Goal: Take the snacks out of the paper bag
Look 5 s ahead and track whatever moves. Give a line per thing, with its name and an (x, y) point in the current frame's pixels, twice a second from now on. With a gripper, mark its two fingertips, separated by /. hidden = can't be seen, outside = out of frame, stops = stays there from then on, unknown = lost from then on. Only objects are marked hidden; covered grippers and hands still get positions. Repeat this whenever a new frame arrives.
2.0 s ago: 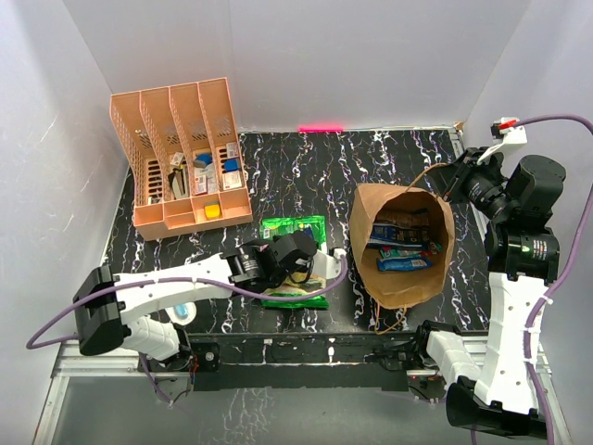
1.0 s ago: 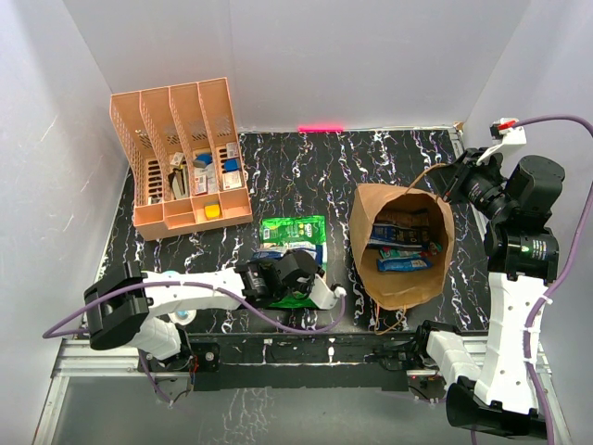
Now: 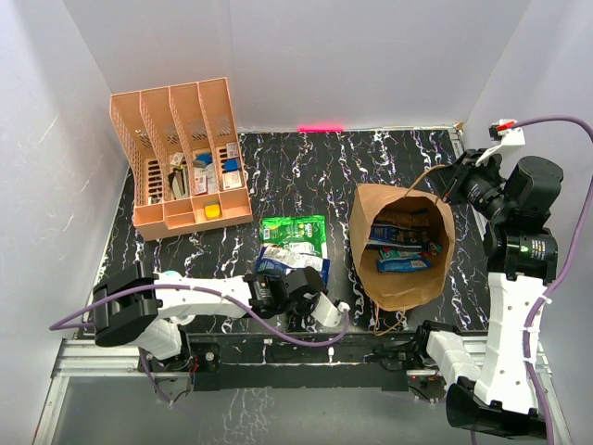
robot's left gripper: (306, 280)/(306, 280) (312, 274)/(307, 296) (338, 249)/(345, 282) (402, 261)/(405, 278) (405, 257)/(406, 264) (396, 233)/(397, 240) (397, 242)/(397, 247) (397, 238)/(398, 244) (391, 234)/(392, 245) (389, 230)/(390, 238) (386, 234)/(387, 243)

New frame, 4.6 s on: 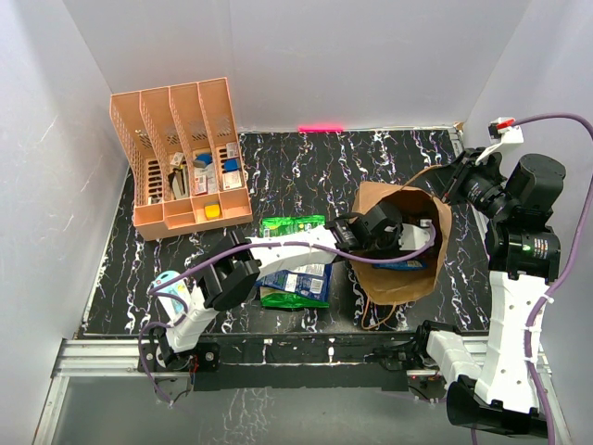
blue snack packet: hidden hidden hidden hidden hidden hidden hidden (403, 231) (373, 222) (314, 230) (294, 247)
robot's left gripper: (389, 230)/(390, 239) (386, 234)/(387, 242) (388, 226)/(388, 233) (384, 228)/(384, 241) (395, 212)/(396, 222) (395, 216)/(395, 217) (389, 215)/(389, 215) (391, 233)/(391, 233) (337, 216)/(337, 216) (280, 233)/(280, 233) (283, 225)/(283, 225)

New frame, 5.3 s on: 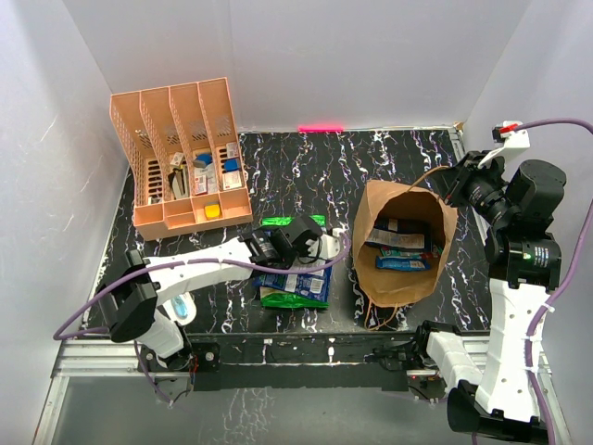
robot's left gripper: (284, 231)/(284, 231) (288, 245)/(288, 245) (289, 262)/(289, 262) (287, 272)/(288, 277) (299, 241)/(305, 267) (376, 258)/(378, 286) (396, 265)/(394, 284) (389, 248)/(391, 269) (393, 231)/(397, 247) (390, 234)/(394, 255) (390, 237)/(392, 248)

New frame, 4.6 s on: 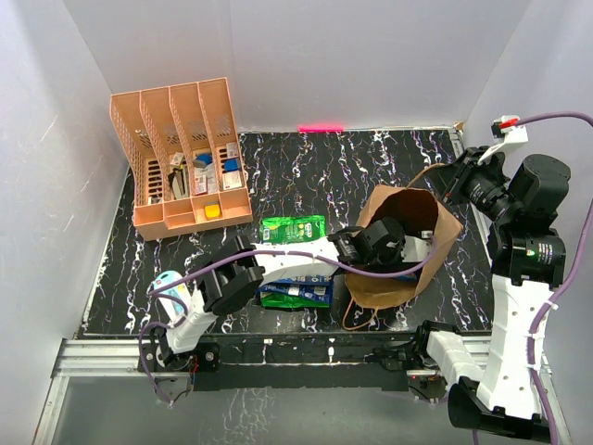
robot's left gripper: (390, 236)/(394, 257) (390, 239)/(390, 242) (389, 242)/(389, 242) (393, 244)/(393, 244) (388, 255)/(388, 265) (390, 250)/(392, 271) (391, 250)/(392, 273) (396, 246)/(397, 265) (395, 242)/(396, 262) (397, 242)/(397, 242) (395, 236)/(395, 236)

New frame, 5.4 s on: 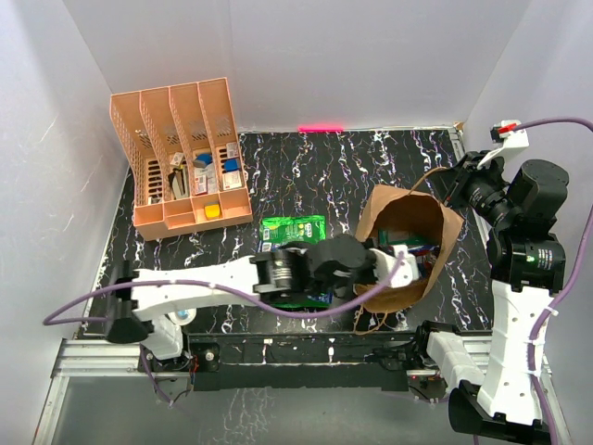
blue snack packet with white label: (404, 253) (354, 235) (295, 235) (295, 248) (296, 259) (296, 263) stops
robot's left gripper: (377, 250)/(377, 250) (299, 223)/(299, 223) (265, 227)/(265, 227) (282, 232)/(282, 232) (288, 247)/(288, 247) (288, 273)/(288, 273) (285, 278)/(284, 285) (307, 243)/(309, 262) (360, 268)/(362, 287) (398, 287)/(399, 290) (398, 269)/(398, 271)

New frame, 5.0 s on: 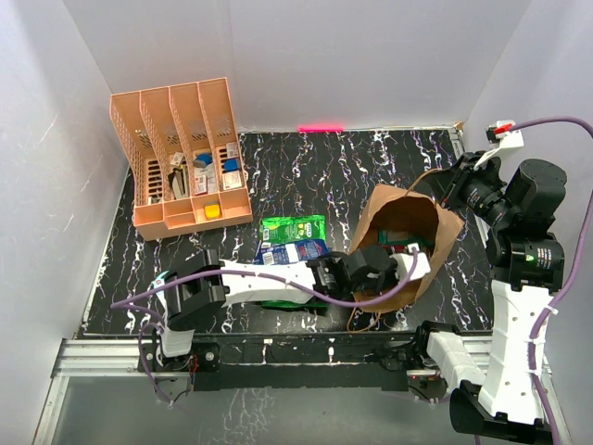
red snack packet: (387, 259) hidden hidden hidden hidden hidden hidden hidden (348, 228) (317, 223) (304, 249)
robot's left gripper: (398, 269)/(399, 271) (391, 260)/(396, 269) (382, 249)/(398, 275) (382, 247)/(388, 257) (380, 242)/(391, 258) (381, 248)/(385, 254) (381, 250)/(381, 250) (376, 232)/(376, 232) (351, 231)/(351, 231) (304, 223)/(304, 223) (295, 244)/(295, 244)

